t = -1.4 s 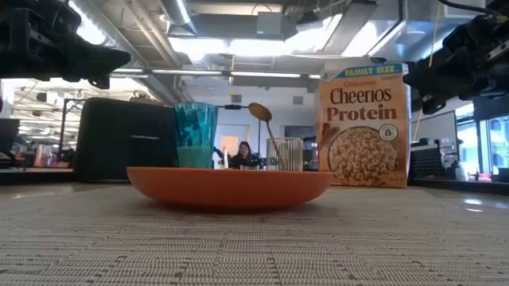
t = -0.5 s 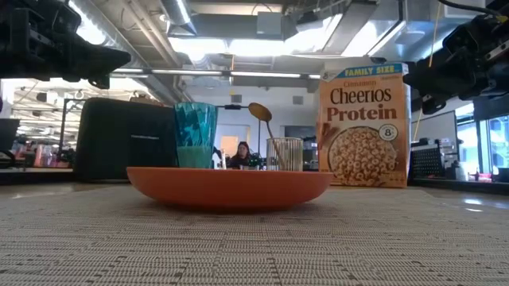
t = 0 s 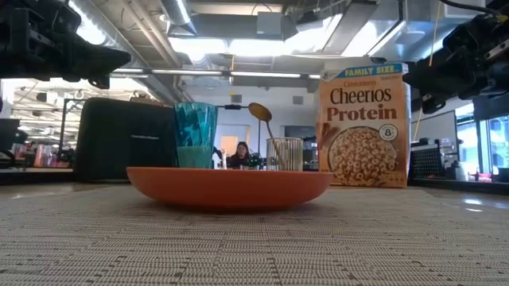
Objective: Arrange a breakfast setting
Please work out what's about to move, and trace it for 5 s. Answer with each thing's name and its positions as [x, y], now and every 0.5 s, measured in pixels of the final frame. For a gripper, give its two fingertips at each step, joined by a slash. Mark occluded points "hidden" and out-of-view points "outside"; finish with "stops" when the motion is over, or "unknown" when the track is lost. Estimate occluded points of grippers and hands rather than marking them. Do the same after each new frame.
robot's left gripper: [131, 58]/[131, 58] [131, 58]/[131, 58] [129, 28]/[129, 28] outside [168, 19]/[174, 8] [183, 32]/[190, 18] [184, 31]/[190, 17] [184, 30]/[190, 17] [188, 25]/[192, 10] [190, 29]/[195, 14] [189, 37]/[194, 23]
robot's right gripper: [403, 79]/[403, 79] [390, 57]/[390, 57] [393, 57]/[393, 57] outside/[391, 12] [405, 27]/[426, 26] [404, 80]/[428, 79] [398, 96]/[419, 97] [394, 94]/[414, 98] [395, 28]/[410, 36] [357, 58]/[363, 63] [357, 83]/[361, 84]

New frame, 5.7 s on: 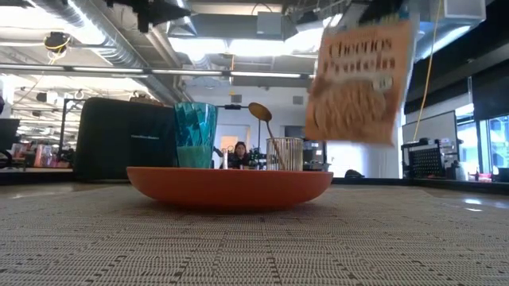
Cheerios Protein cereal box: [360, 82] [391, 86] [414, 110] [416, 109] [404, 89] [342, 24] [313, 21] [309, 21] [301, 15] [293, 16] [208, 16]
robot's left gripper: [192, 12]/outside [210, 8]/outside [219, 10]/outside [219, 9]/outside [220, 4]/outside outside outside [265, 5]/outside [278, 2]/outside outside outside
robot's right gripper: [358, 24]/[358, 24] [382, 22]/[382, 22] [387, 66]/[387, 66] [392, 72]/[394, 75] [386, 51]/[386, 51] outside outside outside outside outside outside

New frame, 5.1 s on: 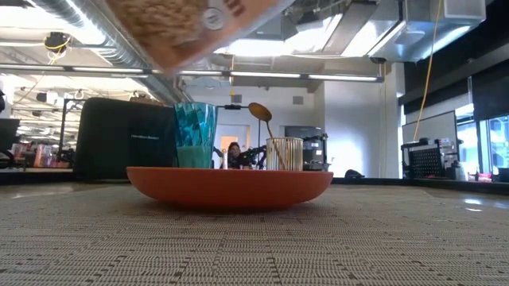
Cheerios Protein cereal box: [191, 16] [110, 17] [87, 19] [85, 19] [80, 27] [61, 43] [46, 51] [46, 34] [47, 25] [52, 26] [57, 25]
robot's left gripper: outside outside outside outside outside outside [48, 14]/[31, 18] outside outside outside outside
robot's right gripper: outside outside [317, 9]/[320, 25] [248, 46]/[261, 66] [184, 22]/[207, 47] [174, 40]/[198, 64] [146, 32]/[172, 61] stops

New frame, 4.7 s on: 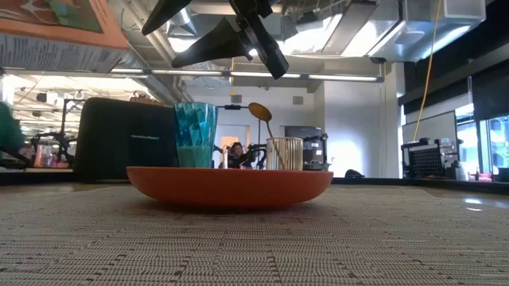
Cheerios Protein cereal box: [54, 27] [59, 24] [62, 19] [62, 16] [60, 13] [58, 11] [57, 10] [57, 10] [58, 11] [59, 12] [54, 14]

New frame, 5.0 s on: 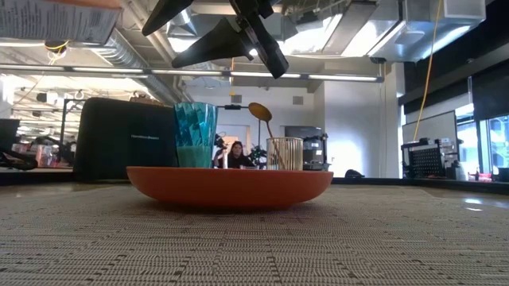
Cheerios Protein cereal box: [54, 14] [49, 19] [51, 24] [52, 32] [52, 35] [56, 31] [60, 26] hidden hidden hidden [310, 2]
robot's right gripper: [145, 34]/[172, 62] [144, 33]/[171, 61] [144, 32]/[170, 61] [144, 32]/[170, 61] [144, 33]/[170, 61] [144, 33]/[170, 61] [142, 29]/[168, 58] outside outside outside outside

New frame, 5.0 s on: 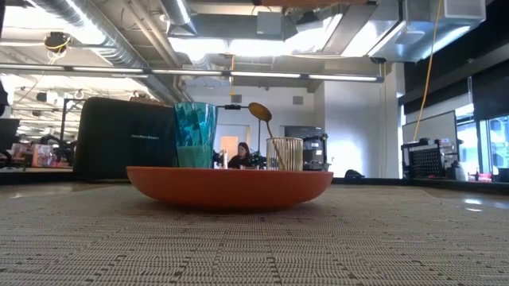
Cheerios Protein cereal box: [310, 2] [317, 6] [321, 9] [335, 23] [359, 65] [375, 116] [368, 118] stops
robot's left gripper: outside outside outside outside outside outside outside outside [212, 10]/outside [39, 14]/outside outside
robot's right gripper: outside outside outside outside [368, 40]/[368, 40] [379, 93]/[379, 93] [378, 97]/[384, 98] [381, 44]/[393, 49] outside/[398, 7] outside outside

